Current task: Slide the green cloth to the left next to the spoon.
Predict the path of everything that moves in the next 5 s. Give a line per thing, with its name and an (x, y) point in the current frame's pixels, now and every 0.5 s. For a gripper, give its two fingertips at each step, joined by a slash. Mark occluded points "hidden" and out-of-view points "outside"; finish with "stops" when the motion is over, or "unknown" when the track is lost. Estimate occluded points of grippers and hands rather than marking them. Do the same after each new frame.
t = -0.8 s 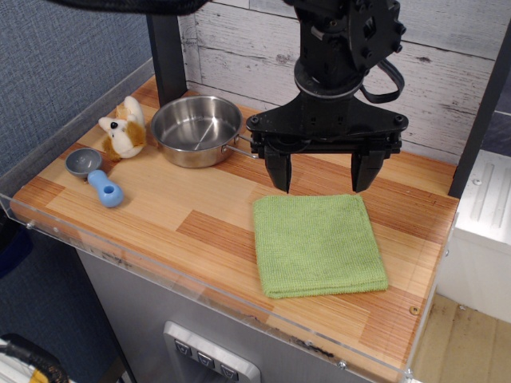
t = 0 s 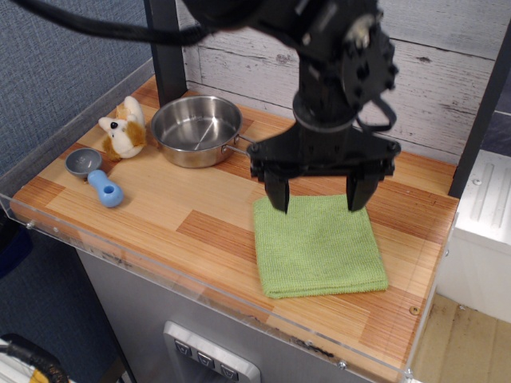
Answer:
green cloth: (318, 246) (318, 246) (319, 246) (301, 252) (263, 258) (232, 251) (204, 235) (167, 221) (141, 211) (143, 209) (149, 209)
gray spoon with blue handle: (94, 176) (94, 176) (94, 176) (94, 176) (94, 176) (94, 176) (94, 176) (85, 170) (79, 166) stops
black robot gripper: (282, 212)/(354, 211) (293, 252)/(360, 249) (303, 261)/(365, 260) (283, 268)/(347, 266) (244, 274)/(308, 273) (213, 267)/(276, 264) (187, 251)/(248, 243) (148, 239)/(208, 229) (122, 230)/(181, 219) (131, 223)/(188, 208) (147, 189)/(206, 168)

